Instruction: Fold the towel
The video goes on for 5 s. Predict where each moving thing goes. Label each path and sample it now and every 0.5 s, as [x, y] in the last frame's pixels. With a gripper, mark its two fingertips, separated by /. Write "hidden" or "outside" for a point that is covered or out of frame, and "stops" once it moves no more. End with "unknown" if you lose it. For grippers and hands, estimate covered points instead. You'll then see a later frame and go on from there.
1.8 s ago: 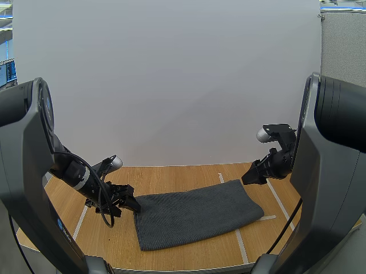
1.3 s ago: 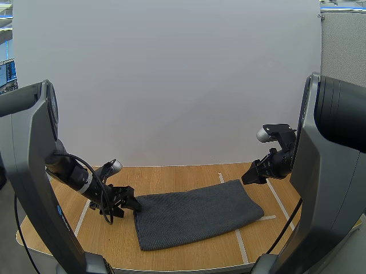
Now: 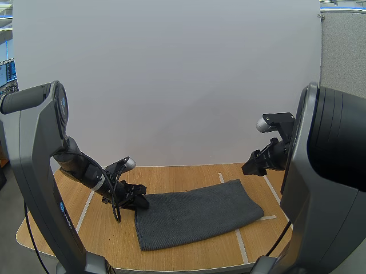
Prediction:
dark gray towel: [194, 215] [193, 212] [191, 208] stops
robot's left gripper: [137, 208]/[148, 205] [143, 200]/[144, 200] [140, 192]/[141, 192] [143, 191]/[146, 189] [135, 179]/[150, 174] [128, 152]/[146, 150] [119, 158]/[144, 160] [108, 162]/[137, 166] [106, 169]/[136, 172] [106, 176]/[136, 179] [105, 176]/[135, 180]
robot's right gripper: [242, 170]/[263, 165] [242, 170]/[263, 165] [243, 172]/[264, 167] [243, 172]/[264, 167] [243, 172]/[264, 168] [246, 176]/[264, 177] [249, 190]/[262, 189] [243, 198]/[256, 198] [235, 199]/[246, 199] [234, 201]/[242, 200] [238, 202]/[239, 202]

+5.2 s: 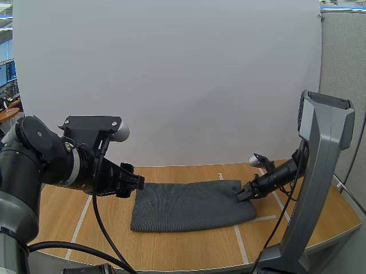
dark gray towel: [192, 207] [192, 202] [176, 199] [167, 200] [156, 204] [152, 210] [150, 212] stops
robot's left gripper: [104, 177]/[134, 180] [103, 179]/[133, 183] [89, 179]/[122, 186] [79, 182]/[113, 190] [77, 183]/[111, 190] [76, 183]/[110, 190] [80, 182]/[111, 190] [86, 188]/[111, 193] [83, 204]/[102, 203] [86, 206]/[101, 200] [100, 204]/[114, 198]
robot's right gripper: [238, 196]/[239, 196] [228, 182]/[230, 182] [192, 177]/[194, 177] [170, 180]/[171, 180] [149, 188]/[151, 188] [141, 190]/[156, 186] [186, 170]/[200, 164] [205, 170]/[207, 169] [206, 159]/[206, 159] [208, 152]/[208, 152] [209, 157]/[209, 157]

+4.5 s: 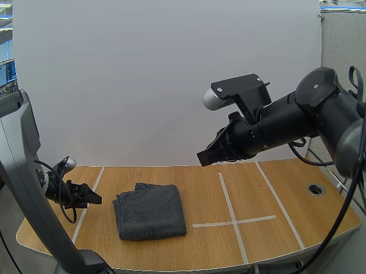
dark gray towel: [150, 212] [150, 212] [150, 212] [150, 212] [147, 209] [145, 206] [151, 202] [152, 204] stops
robot's left gripper: [86, 206]/[101, 200] [100, 204]/[114, 198] [107, 205]/[120, 197] [121, 204]/[133, 196] [126, 206]/[129, 204] [123, 190]/[124, 190] [145, 179]/[145, 179] [148, 188]/[149, 188] [147, 192]/[148, 191] [144, 188]/[145, 188] [144, 189]/[145, 188]
robot's right gripper: [208, 152]/[208, 152] [209, 157]/[209, 157] [207, 162]/[207, 162] [207, 162]/[207, 162] [207, 162]/[207, 162] [207, 162]/[207, 162] [209, 163]/[209, 163] [210, 163]/[210, 163] [207, 177]/[207, 177] [190, 185]/[190, 185] [169, 205]/[169, 205]

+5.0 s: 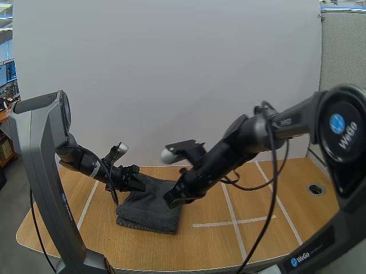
dark gray towel: [152, 205] [152, 205] [156, 205] [160, 204] stops
robot's left gripper: [144, 189]/[145, 188] [144, 189]/[144, 189] [144, 189]/[144, 189] [143, 190]/[144, 189] [138, 191]/[151, 184] [130, 167]/[145, 164] [141, 191]/[141, 191] [141, 214]/[141, 214] [142, 222]/[142, 222] [140, 190]/[140, 190] [140, 168]/[140, 168]
robot's right gripper: [169, 205]/[169, 205] [163, 204]/[163, 204] [169, 207]/[169, 207] [177, 207]/[177, 207] [178, 208]/[178, 208] [178, 201]/[178, 201] [175, 199]/[175, 199] [179, 212]/[179, 212] [183, 223]/[183, 223] [183, 199]/[183, 199] [180, 174]/[180, 174]

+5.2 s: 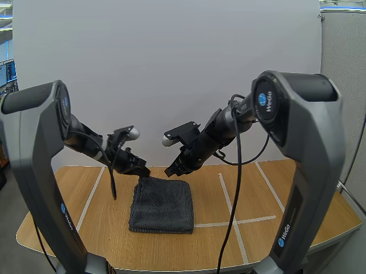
robot's left gripper: [148, 174]/[148, 174] [147, 184]/[147, 184] [148, 192]/[148, 192] [139, 170]/[139, 170] [112, 186]/[119, 185] [118, 206]/[131, 198] [129, 204]/[141, 195] [137, 203]/[149, 195] stops
robot's right gripper: [178, 173]/[178, 173] [187, 185]/[187, 185] [185, 188]/[185, 188] [191, 164]/[191, 164] [201, 185]/[201, 185] [208, 204]/[208, 204] [208, 208]/[208, 208] [198, 207]/[198, 207] [196, 210]/[196, 210] [209, 201]/[209, 201] [191, 209]/[191, 209]

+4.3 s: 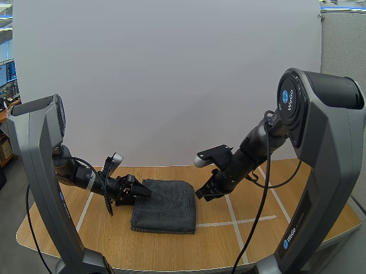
dark gray towel: [164, 207] [164, 207] [164, 207] [164, 205] [162, 204] [141, 190] [86, 167] [64, 163] [61, 165] [68, 169] [76, 173]
robot's left gripper: [138, 203]/[150, 194] [138, 203]/[150, 194] [138, 203]/[150, 194] [148, 204]/[160, 196] [152, 204]/[155, 202] [141, 188]/[144, 187] [92, 162]/[95, 162] [53, 150]/[56, 150] [60, 155]/[63, 156] [75, 166]/[77, 166] [74, 174]/[77, 174]
robot's right gripper: [205, 199]/[205, 199] [198, 208]/[198, 208] [190, 209]/[190, 209] [191, 208]/[191, 208] [191, 208]/[191, 208] [192, 185]/[192, 185] [199, 176]/[199, 176] [200, 180]/[200, 180] [208, 182]/[208, 182] [210, 183]/[210, 183] [212, 184]/[212, 184]

